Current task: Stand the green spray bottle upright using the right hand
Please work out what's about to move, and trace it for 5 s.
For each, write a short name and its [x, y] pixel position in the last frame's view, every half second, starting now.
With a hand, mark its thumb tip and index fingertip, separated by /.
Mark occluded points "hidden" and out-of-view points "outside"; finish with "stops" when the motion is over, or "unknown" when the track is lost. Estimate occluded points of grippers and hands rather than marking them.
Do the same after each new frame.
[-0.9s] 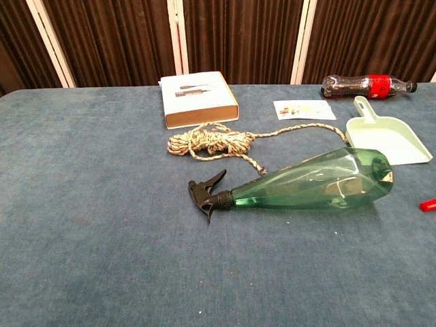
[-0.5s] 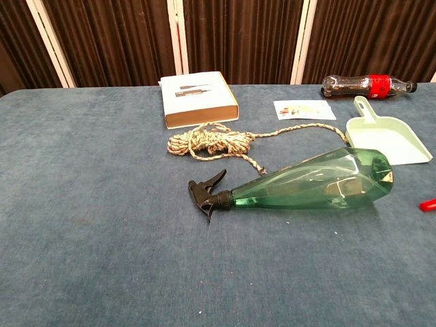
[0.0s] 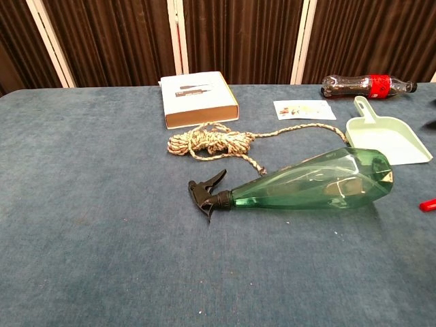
green spray bottle: [307, 184] [307, 184] [307, 184] [307, 184] [307, 184] [311, 181] [297, 149] [292, 50] [324, 47] [332, 96] [328, 128]
right robot hand: outside [349, 237]/[316, 169] [300, 204]/[275, 149] [281, 218]/[258, 170] [270, 214]/[252, 173] [272, 210]/[258, 174] [268, 166]/[264, 133] [281, 36]/[294, 22] [332, 2]/[352, 0] [342, 56]/[367, 25] [330, 114]/[357, 63]

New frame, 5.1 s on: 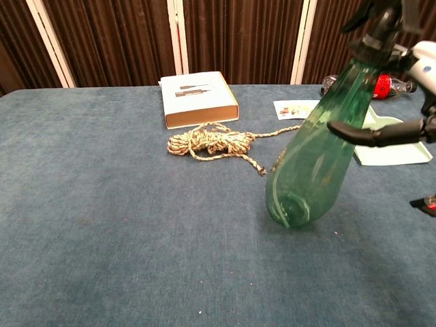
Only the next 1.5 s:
green spray bottle: [327, 134] [323, 143] [311, 145] [308, 145]
right robot hand: [328, 125]/[354, 72] [324, 140]/[346, 74] [322, 159]/[337, 75] [356, 146]/[359, 54]

